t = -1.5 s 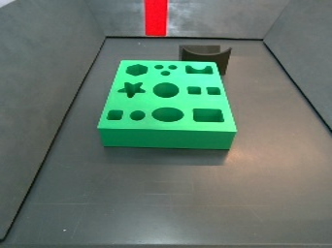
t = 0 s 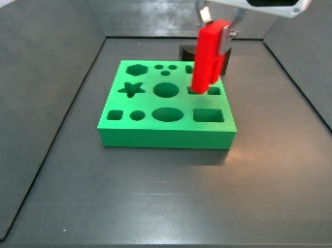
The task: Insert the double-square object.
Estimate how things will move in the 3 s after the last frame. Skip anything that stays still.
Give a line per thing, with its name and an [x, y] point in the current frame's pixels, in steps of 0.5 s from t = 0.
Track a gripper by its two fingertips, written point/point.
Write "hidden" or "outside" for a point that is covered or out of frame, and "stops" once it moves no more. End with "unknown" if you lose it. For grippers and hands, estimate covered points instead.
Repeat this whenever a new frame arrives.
red double-square peg: [211, 56] [213, 56] [215, 55] [217, 55] [210, 68] [207, 83] [206, 90]
robot gripper: [222, 54]/[206, 44] [222, 55]/[210, 45] [222, 56]/[214, 46] [222, 56]/[217, 48] [214, 69]/[211, 60] [212, 84]/[209, 75] [210, 91]/[207, 82]

